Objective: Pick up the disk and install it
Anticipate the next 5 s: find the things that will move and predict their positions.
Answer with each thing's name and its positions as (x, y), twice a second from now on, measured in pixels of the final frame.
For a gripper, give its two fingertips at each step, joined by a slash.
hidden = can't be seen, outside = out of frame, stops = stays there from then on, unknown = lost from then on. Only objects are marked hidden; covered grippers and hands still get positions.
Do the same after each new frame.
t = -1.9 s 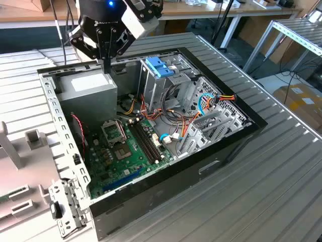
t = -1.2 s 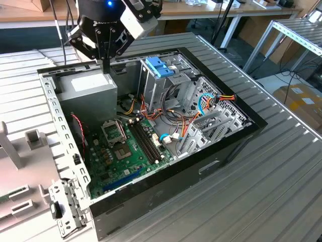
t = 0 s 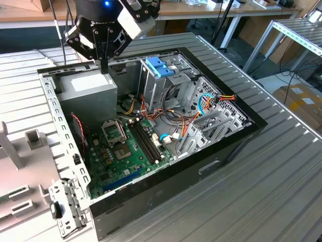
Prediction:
gripper: (105, 73)/(105, 73) (104, 73)/(104, 74) (104, 74)/(103, 74) (103, 74)/(103, 74) (102, 74)/(102, 74) (102, 74)/(101, 74) (101, 74)/(101, 74) (100, 74)/(100, 74) (99, 75)/(99, 75) stops

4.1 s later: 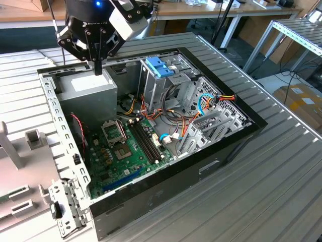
gripper: (99, 75)/(99, 75) (98, 75)/(98, 75) (97, 75)/(97, 75) (96, 75)/(96, 75) (95, 75)/(95, 75) (94, 76)/(94, 76) (92, 76)/(91, 76) (90, 77)/(90, 77) (89, 77)/(89, 77) (88, 77)/(88, 77) (86, 77)/(86, 77)

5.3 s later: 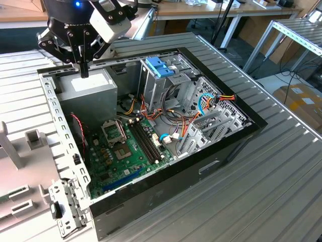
gripper: (86, 78)/(86, 78) (85, 78)/(84, 78) (83, 78)/(83, 78) (81, 79)/(81, 79) (79, 79)/(79, 79) (77, 79)/(77, 79) (75, 80)/(75, 80) (73, 80)/(73, 80) (72, 81)/(71, 81) (70, 81)/(70, 81) (68, 81)/(68, 81)

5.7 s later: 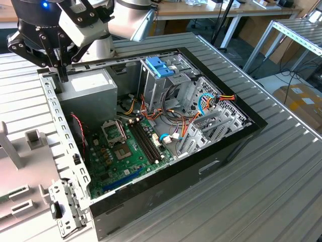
gripper: (65, 82)/(65, 82) (63, 83)/(62, 83) (60, 83)/(60, 83) (58, 84)/(58, 84) (56, 84)/(56, 84) (54, 85)/(53, 85) (52, 85)/(51, 85) (49, 86)/(49, 86) (47, 86)/(47, 86) (45, 87)/(45, 87) (43, 87)/(42, 87)

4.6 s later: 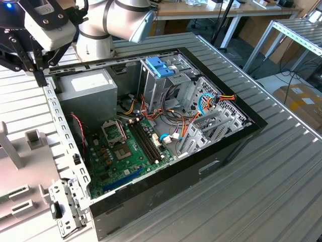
gripper: (44, 87)/(44, 87) (42, 87)/(42, 87) (40, 88)/(39, 88) (37, 88)/(37, 88) (35, 89)/(35, 89) (33, 89)/(33, 89) (30, 90)/(30, 90) (27, 91)/(27, 91) (24, 91)/(24, 91) (22, 92)/(22, 92) (20, 92)/(20, 92)

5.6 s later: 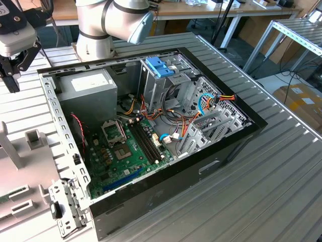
gripper: (17, 93)/(17, 93) (15, 93)/(15, 94) (13, 94)/(13, 94) (11, 94)/(11, 94) (7, 95)/(7, 95) (3, 96)/(3, 96) outside outside outside outside outside

